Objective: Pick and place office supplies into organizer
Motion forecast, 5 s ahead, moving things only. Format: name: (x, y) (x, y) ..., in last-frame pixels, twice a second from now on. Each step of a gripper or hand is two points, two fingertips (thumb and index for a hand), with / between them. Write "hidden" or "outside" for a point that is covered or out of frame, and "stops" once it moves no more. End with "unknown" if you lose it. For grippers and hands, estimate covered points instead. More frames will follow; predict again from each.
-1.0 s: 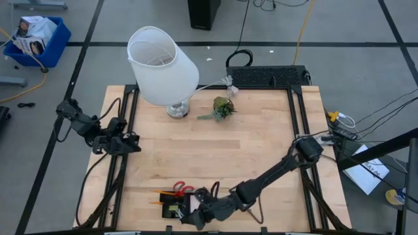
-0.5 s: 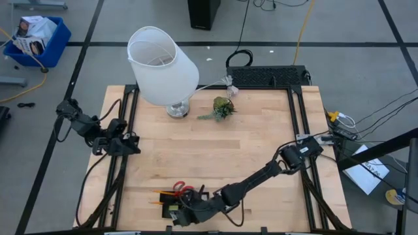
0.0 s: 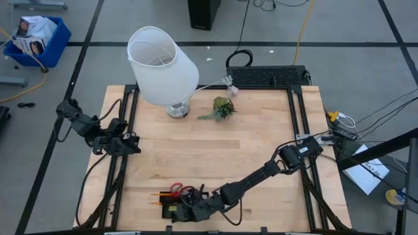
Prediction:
robot's left gripper: (141, 152)/(135, 153) (141, 152)/(135, 153) (144, 155)/(137, 160) (150, 167)/(144, 172) (154, 167)/(150, 173) (156, 150)/(155, 157) (150, 136)/(150, 142) (140, 154)/(136, 161) (132, 169)/(126, 175) (145, 163)/(140, 169) (157, 155)/(153, 161)
robot's right gripper: (174, 221)/(180, 221) (165, 221)/(170, 222) (171, 207)/(164, 203) (174, 204)/(167, 198) (223, 173)/(218, 164) (254, 158)/(251, 150) (260, 153)/(256, 145) (265, 148)/(261, 139) (264, 148)/(261, 140) (263, 145)/(260, 136) (262, 143)/(260, 134)

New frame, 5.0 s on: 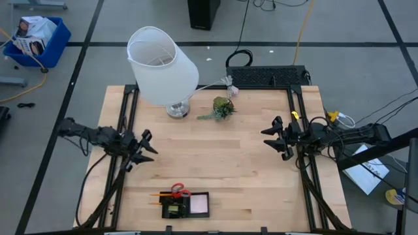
human hand: outside outside outside outside outside outside outside outside (412, 191)/(405, 194) (406, 176)/(399, 180) (406, 176)/(401, 180)
robot's left gripper: (157, 155)/(153, 161) (161, 145)/(159, 152) stops
robot's right gripper: (262, 143)/(260, 134) (258, 149)/(256, 141) stops

